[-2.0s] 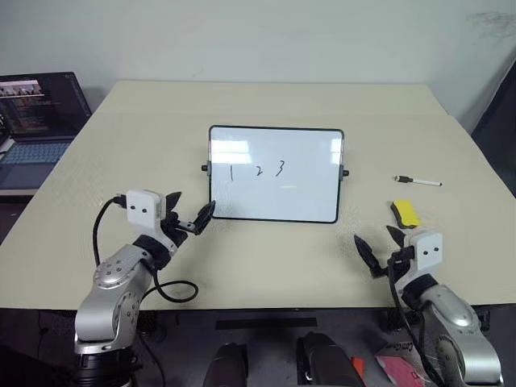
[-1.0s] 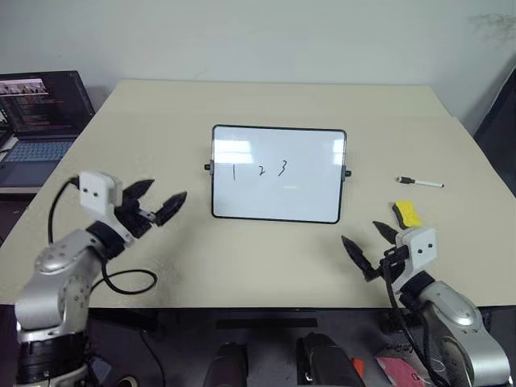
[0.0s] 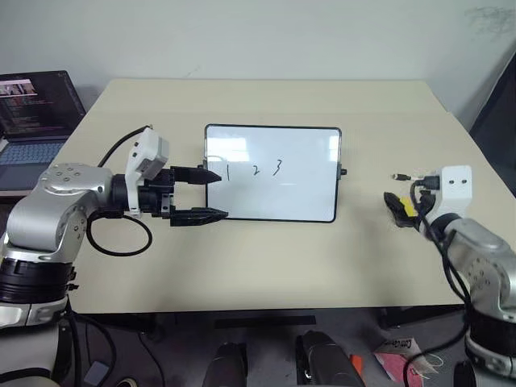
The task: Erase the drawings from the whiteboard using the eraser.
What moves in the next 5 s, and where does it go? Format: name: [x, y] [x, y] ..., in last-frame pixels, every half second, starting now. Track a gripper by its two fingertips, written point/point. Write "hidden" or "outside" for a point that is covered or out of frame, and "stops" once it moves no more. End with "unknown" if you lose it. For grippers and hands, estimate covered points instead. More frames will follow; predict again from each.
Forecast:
yellow and black eraser: [403, 214] [403, 214] [403, 214] [403, 214] [403, 214] [403, 214] [403, 214] [403, 214] [402, 213] [401, 212] [374, 180]
left gripper: [222, 179]/[229, 214] [231, 178]/[235, 216] [232, 178]/[237, 215] [232, 176]/[237, 213] [232, 176]/[237, 212] [231, 175]/[238, 211] [234, 173]/[240, 209] [235, 170]/[244, 206] [235, 170]/[244, 206] [235, 170]/[244, 206] [206, 172]/[221, 200]
right gripper: [384, 193]/[420, 190] [389, 202]/[424, 200] [388, 204]/[423, 202] [385, 205]/[420, 203] [383, 203]/[419, 201] [384, 201]/[419, 199] [376, 198]/[412, 197] [383, 196]/[418, 199] [386, 200]/[414, 201] [388, 203]/[410, 202] [358, 174]/[380, 168]

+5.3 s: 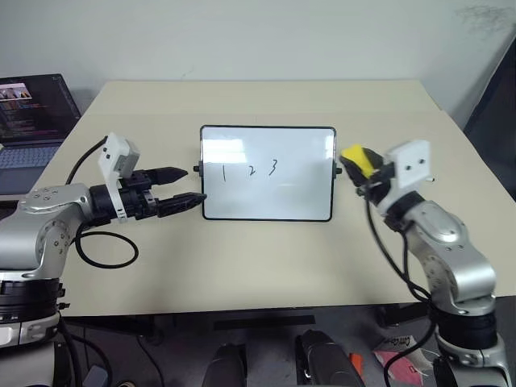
yellow and black eraser: [357, 161] [271, 155] hidden hidden hidden [220, 176] hidden [224, 185] hidden hidden [249, 153]
left gripper: [189, 173]/[207, 196] [166, 177]/[185, 198] [163, 180]/[182, 202] [168, 181]/[185, 205] [170, 177]/[187, 201] [168, 177]/[186, 199] [160, 181]/[180, 202] [158, 184]/[178, 205] [160, 184]/[179, 206] [163, 183]/[181, 205] [172, 177]/[191, 198]
right gripper: [339, 157]/[362, 148] [259, 156]/[276, 143] [222, 162]/[238, 148] [220, 156]/[235, 143] [217, 181]/[232, 166] [214, 181]/[229, 166] [214, 174]/[230, 160] [216, 182]/[232, 167] [223, 171]/[238, 156] [223, 177]/[238, 163] [239, 156]/[255, 142]

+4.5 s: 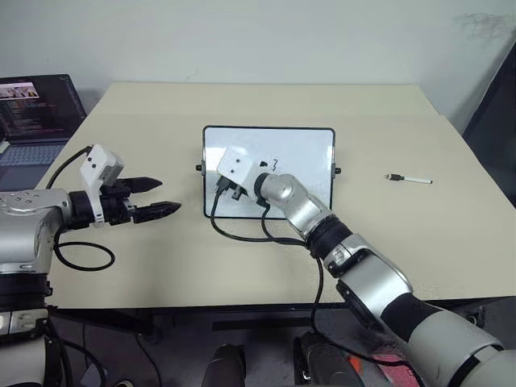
yellow and black eraser: hidden [249, 153] [301, 180] [285, 169] [270, 159] [257, 155] [257, 178] [261, 170] [258, 174] [259, 180] [266, 164]
left gripper: [163, 183]/[181, 205] [172, 177]/[191, 198] [177, 170]/[198, 191] [179, 174]/[198, 196] [180, 178]/[199, 200] [182, 181]/[201, 204] [187, 180]/[205, 204] stops
right gripper: [223, 177]/[238, 163] [239, 156]/[255, 142] [285, 179]/[304, 164] [273, 170]/[290, 156] [260, 162]/[277, 148] [249, 159]/[266, 145] [249, 182]/[265, 168] [253, 174]/[269, 160] [251, 178]/[267, 164] [252, 184]/[268, 171] [259, 169]/[275, 155]

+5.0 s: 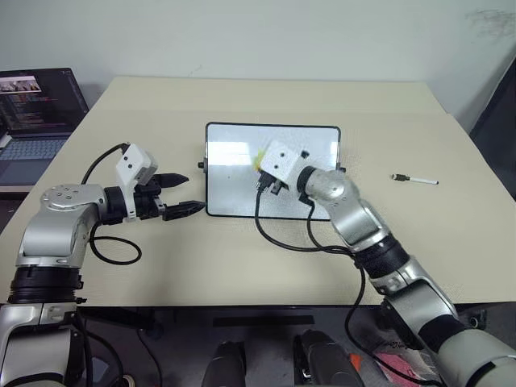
yellow and black eraser: [266, 164] [310, 186] [330, 207] [302, 170] [286, 176] [281, 168] [280, 171] [283, 158] [274, 158] [261, 163] [237, 165]
left gripper: [189, 179]/[206, 204] [192, 166]/[213, 188] [201, 184]/[219, 206] [212, 181]/[227, 206] [205, 177]/[222, 202] [201, 176]/[217, 201] [199, 180]/[216, 204] [198, 182]/[215, 206] [189, 184]/[207, 207] [178, 187]/[198, 208] [163, 196]/[183, 216]
right gripper: [259, 169]/[275, 155] [292, 183]/[311, 170] [314, 202]/[333, 192] [289, 171]/[306, 157] [276, 180]/[292, 165] [273, 172]/[289, 158] [272, 176]/[288, 160] [276, 162]/[291, 147] [266, 163]/[281, 148] [254, 169]/[267, 153] [230, 172]/[242, 155]

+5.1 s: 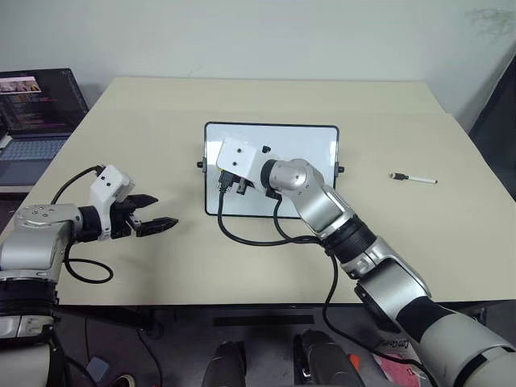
yellow and black eraser: [229, 164] hidden hidden hidden hidden hidden [240, 149] [290, 169] [352, 193] [402, 214] [404, 215]
left gripper: [159, 200]/[179, 220] [171, 194]/[189, 217] [177, 195]/[194, 219] [177, 198]/[194, 221] [177, 200]/[194, 223] [179, 200]/[196, 223] [190, 181]/[208, 201] [205, 179]/[221, 202] [221, 184]/[234, 210] [231, 189]/[244, 218] [237, 192]/[246, 225]
right gripper: [222, 172]/[234, 155] [221, 187]/[231, 169] [221, 180]/[230, 163] [224, 174]/[234, 156] [223, 182]/[233, 164] [222, 182]/[233, 164] [229, 160]/[241, 141] [280, 172]/[294, 157] [341, 192]/[359, 183] [391, 209]/[411, 205] [388, 210]/[416, 205]

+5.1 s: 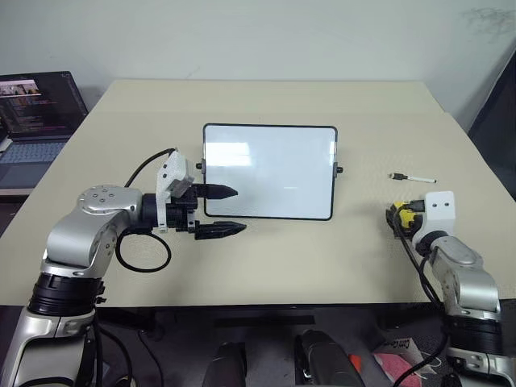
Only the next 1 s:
yellow and black eraser: [404, 215] [404, 215] [414, 222]
left gripper: [238, 193]/[247, 227] [215, 172]/[238, 193] [144, 221]/[181, 223]
right gripper: [387, 210]/[417, 206] [381, 201]/[426, 187] [363, 252]/[400, 247]

